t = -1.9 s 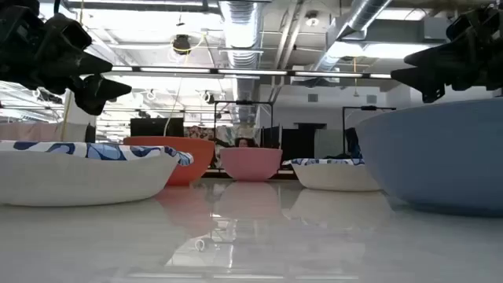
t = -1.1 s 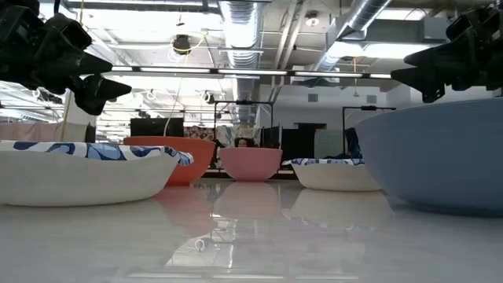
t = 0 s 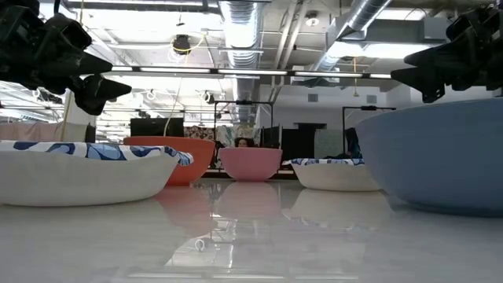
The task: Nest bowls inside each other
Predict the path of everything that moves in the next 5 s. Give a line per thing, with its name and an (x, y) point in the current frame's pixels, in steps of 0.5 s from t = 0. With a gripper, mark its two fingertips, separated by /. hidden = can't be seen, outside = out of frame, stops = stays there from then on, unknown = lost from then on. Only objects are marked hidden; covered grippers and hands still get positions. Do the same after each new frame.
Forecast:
robot's left gripper: (128, 91)/(109, 71) (131, 89)/(114, 74) (131, 84)/(116, 59) (134, 55)/(126, 20) outside (59, 7)/outside (45, 55)/(67, 27) (47, 100)/(67, 78) (57, 118)/(66, 97) (62, 109)/(67, 80) (58, 148)/(71, 124)

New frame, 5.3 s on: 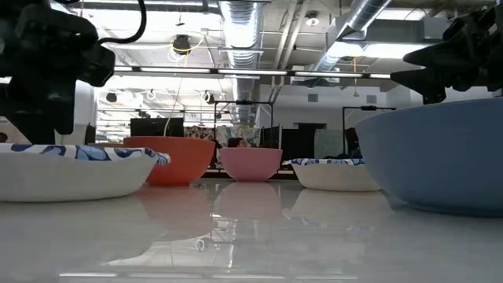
white paper bowl with blue pattern: (66, 171) (66, 171) (75, 172) (79, 172) (130, 125) (212, 45) (271, 58) (306, 97) (335, 138) (336, 143) (337, 154)
robot's left gripper: (51, 153)/(66, 134) (41, 143)/(51, 134) (31, 175)/(45, 163) (52, 164)/(53, 164) (91, 118)/(91, 118) (167, 47)/(167, 47) (228, 45)/(228, 45) (276, 102)/(276, 102) (295, 125)/(295, 125) (298, 133)/(300, 132) (292, 137)/(307, 123)
robot's right gripper: (404, 63)/(392, 80) (404, 63)/(392, 80) (404, 63)/(392, 80) (404, 62)/(392, 80) (403, 58)/(392, 81) (397, 57)/(390, 82) outside stops

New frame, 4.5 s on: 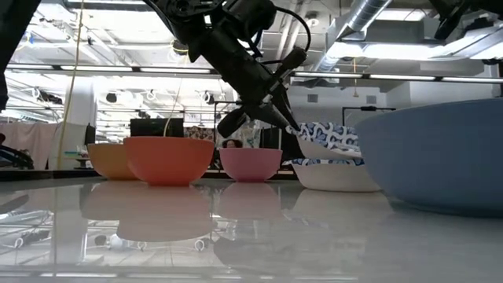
white paper bowl with blue pattern: (336, 143) (337, 154) (338, 165) (338, 170) stops
robot's left gripper: (298, 133)/(300, 132) (292, 137)/(307, 123) (283, 130)/(302, 115) (291, 49)/(306, 25) outside outside outside outside outside outside outside
robot's right gripper: outside outside outside/(406, 7) (425, 33)/(418, 57) outside outside outside outside outside outside outside

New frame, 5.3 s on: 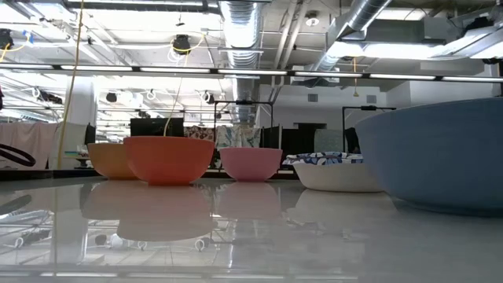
white paper bowl with blue pattern: hidden (303, 9) (277, 14) (259, 20) (249, 23) (261, 32) (292, 57) (323, 81) (341, 101) (340, 112) (339, 124)
robot's left gripper: outside outside (213, 7)/outside (218, 21)/outside (214, 27)/(215, 25) (214, 30)/(214, 30) (229, 46)/(229, 46) (273, 86)/(273, 86) (300, 109)/(300, 109) (296, 120)/(296, 120) (303, 127)/(303, 127)
robot's right gripper: outside (328, 1)/(328, 1) (309, 8)/(309, 8) (289, 16)/(290, 16) (287, 14)/(287, 15) (289, 2)/(295, 10) outside outside stops

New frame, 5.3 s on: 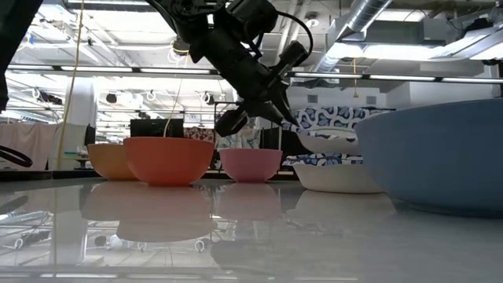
white paper bowl with blue pattern: (338, 131) (340, 134) (340, 147) (339, 156) (338, 164) stops
robot's left gripper: (300, 130)/(300, 130) (299, 132)/(306, 125) (298, 133)/(317, 113) (283, 146)/(303, 128) (276, 93)/(291, 77) (200, 54)/(207, 44) (136, 112)/(144, 112) (118, 130)/(122, 134) (103, 150)/(106, 154) (101, 157)/(101, 157) (124, 133)/(124, 133)

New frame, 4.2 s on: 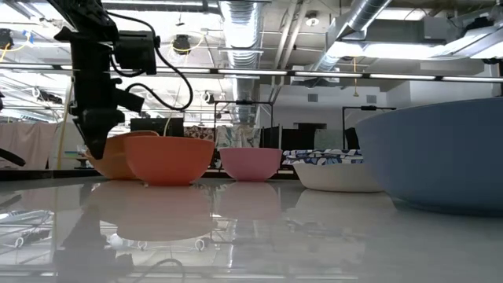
light orange plastic bowl: (123, 156) (126, 158) (129, 160) (130, 160) (130, 160) (127, 160) (119, 149) (153, 120) (215, 81) (286, 62) (317, 94)
robot's left gripper: (99, 156)/(101, 158) (105, 154)/(105, 154) (136, 118)/(136, 118) (140, 116)/(138, 117) (123, 142)/(121, 148) (116, 158)/(114, 162) (112, 162)/(112, 162) (151, 104)/(151, 104) (215, 53)/(215, 53) (287, 65)/(287, 65) (319, 112)/(319, 112)
robot's right gripper: outside outside outside outside outside outside outside outside outside outside/(366, 3) outside/(368, 5)

